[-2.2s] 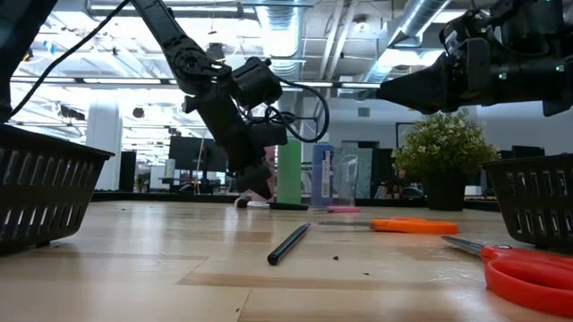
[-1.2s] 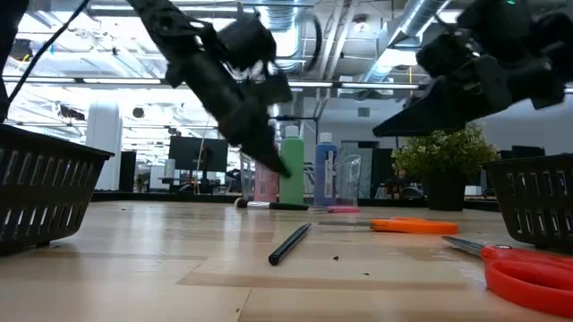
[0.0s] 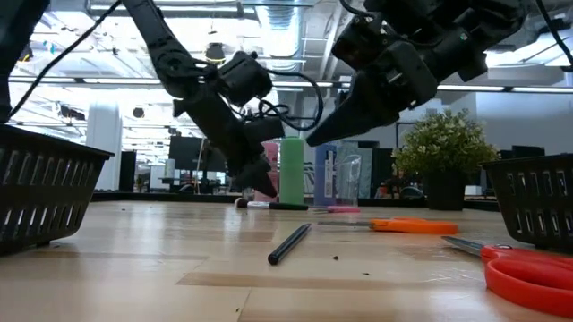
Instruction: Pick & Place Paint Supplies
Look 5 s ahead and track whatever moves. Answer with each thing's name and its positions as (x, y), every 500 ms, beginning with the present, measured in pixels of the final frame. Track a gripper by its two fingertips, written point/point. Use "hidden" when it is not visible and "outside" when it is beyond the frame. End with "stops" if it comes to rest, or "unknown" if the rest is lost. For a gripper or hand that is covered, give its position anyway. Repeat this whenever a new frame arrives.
wide brush with black handle: (271, 205) (271, 205) (272, 205) (272, 205) (276, 205) (284, 205) (287, 206) (292, 206) (301, 207) stops
robot's left gripper: (277, 194)/(277, 194) (281, 207)/(281, 207) (278, 205)/(278, 205) (237, 168)/(237, 168) (235, 200)/(235, 200) (252, 204)/(252, 204) (247, 188)/(247, 188) (273, 207)/(273, 207) (283, 212)/(283, 212) (279, 183)/(277, 186) (281, 178)/(273, 186)
robot's right gripper: (313, 139)/(310, 142) (325, 144)/(319, 147) (335, 150)/(328, 152) (319, 77)/(309, 83) (312, 69)/(307, 72) (319, 88)/(314, 90) (321, 91)/(315, 93) (322, 93)/(316, 95) (328, 111)/(323, 112) (330, 99)/(324, 102) outside/(326, 8)

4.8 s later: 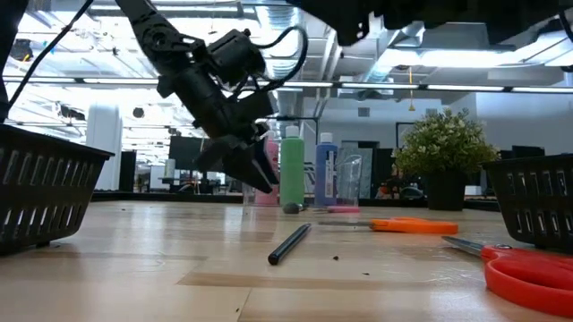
wide brush with black handle: (303, 207) (303, 207) (303, 207) (306, 207) (309, 207) (311, 206) (312, 188) (317, 126) (348, 82) (399, 52) (510, 50)
pink-handled scissors: (337, 209) (337, 209) (337, 209) (344, 210) (351, 211) (358, 211) (369, 213) stops
robot's left gripper: (277, 183)/(272, 190) (287, 171)/(277, 180) (300, 193)/(307, 191) (289, 207)/(296, 207) (281, 224)/(282, 225) (279, 225)/(280, 225) (291, 196)/(292, 196) (301, 142)/(302, 141) (333, 100)/(333, 99) (383, 84)/(382, 83) (509, 59)/(509, 57)
robot's right gripper: outside (409, 15)/(382, 38) (428, 21)/(398, 47) (450, 16)/(413, 40) (450, 16)/(414, 40) (447, 19)/(413, 43) (447, 21)/(413, 44) outside (455, 47)/(429, 62) (434, 48)/(430, 57) (427, 61)/(427, 68)

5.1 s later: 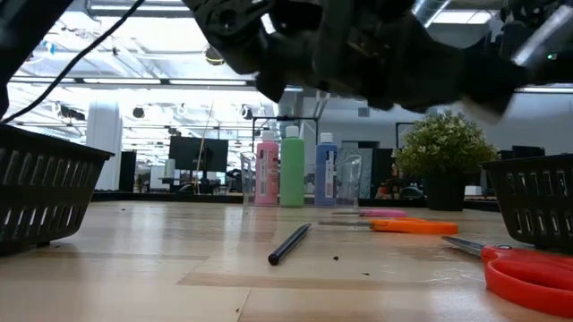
wide brush with black handle: (532, 50) (557, 73) (557, 89) hidden hidden hidden hidden hidden hidden hidden hidden
robot's left gripper: (536, 68)/(536, 67) outside (565, 92)/(566, 90) (560, 98)/(561, 93) (427, 141)/(432, 135) (313, 110)/(316, 99) (284, 154)/(290, 140) (289, 223)/(300, 217) (259, 251)/(267, 252) (279, 216)/(287, 212) (300, 205)/(311, 197)
robot's right gripper: (426, 63)/(427, 69) (426, 63)/(427, 70) (426, 63)/(427, 70) (426, 63)/(427, 70) (431, 68)/(426, 76) (437, 69)/(420, 84) (381, 91)/(376, 101) (376, 88)/(373, 95) (383, 87)/(380, 92) stops

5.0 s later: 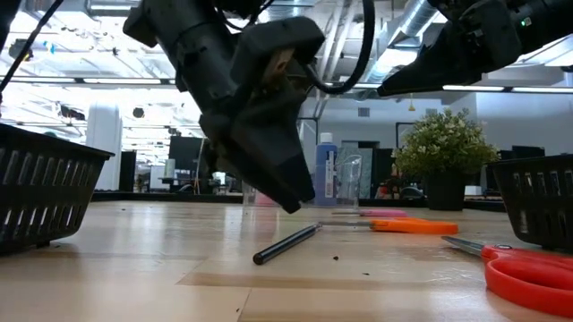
thin black paintbrush: (288, 243) (276, 241) (252, 230) (242, 226) (199, 220) (166, 216) (148, 216) (140, 213) (175, 214) (258, 220) (318, 223)
orange-handled scissors: (394, 225) (406, 225) stops
robot's left gripper: (300, 205)/(311, 197) (304, 260)/(316, 260) (281, 268)/(281, 269) (281, 241)/(281, 241) (271, 189)/(271, 189) (217, 191)/(222, 189) (175, 216)/(187, 216) (162, 231)/(162, 231) (199, 208)/(199, 208) (238, 184)/(238, 184) (249, 172)/(249, 172)
robot's right gripper: (383, 87)/(379, 92) (383, 87)/(380, 91) (389, 82)/(385, 85) (389, 81)/(385, 84) (387, 77)/(384, 82) (388, 79)/(384, 83) (389, 82)/(385, 86) (389, 83)/(385, 86) (389, 83)/(385, 86) (392, 89)/(388, 92) (395, 129)/(377, 130)

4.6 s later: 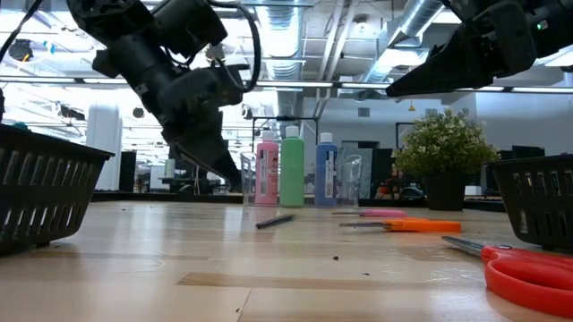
thin black paintbrush: (276, 221) (329, 224) (348, 225) (348, 225) (341, 224) (330, 221) (309, 217) (286, 213) (278, 217) (275, 223) (275, 223)
robot's left gripper: (239, 181)/(239, 181) (251, 170)/(251, 170) (261, 159)/(261, 159) (267, 153)/(267, 153) (268, 152)/(268, 152) (268, 152)/(268, 152) (269, 151)/(269, 151) (230, 86)/(230, 86) (209, 84)/(209, 84) (213, 97)/(213, 97) (213, 97)/(213, 97)
robot's right gripper: (392, 89)/(388, 92) (387, 141)/(366, 140) (382, 220)/(355, 211) (365, 222)/(351, 218) (377, 240)/(375, 240) (372, 235)/(372, 235) (342, 213)/(342, 213) (322, 190)/(322, 190) (318, 105)/(318, 105) (312, 210)/(302, 212) (328, 255)/(324, 253)

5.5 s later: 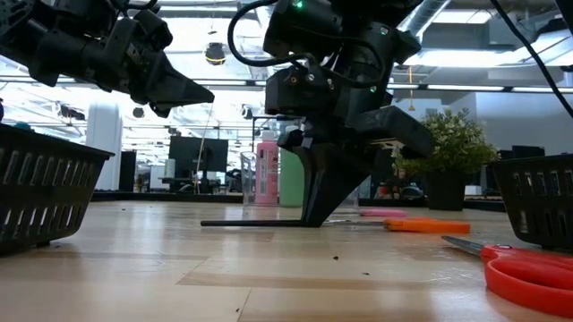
thin black paintbrush: (276, 223) (281, 185) (287, 146) (375, 123) (483, 104) (553, 99) hidden hidden hidden hidden hidden
robot's right gripper: (329, 252)/(329, 252) (313, 248)/(313, 248) (308, 171)/(307, 171) (395, 104)/(395, 104) (564, 90)/(564, 90) outside outside outside (536, 107)/(503, 125) (412, 178)/(402, 172) (399, 222)/(389, 216)

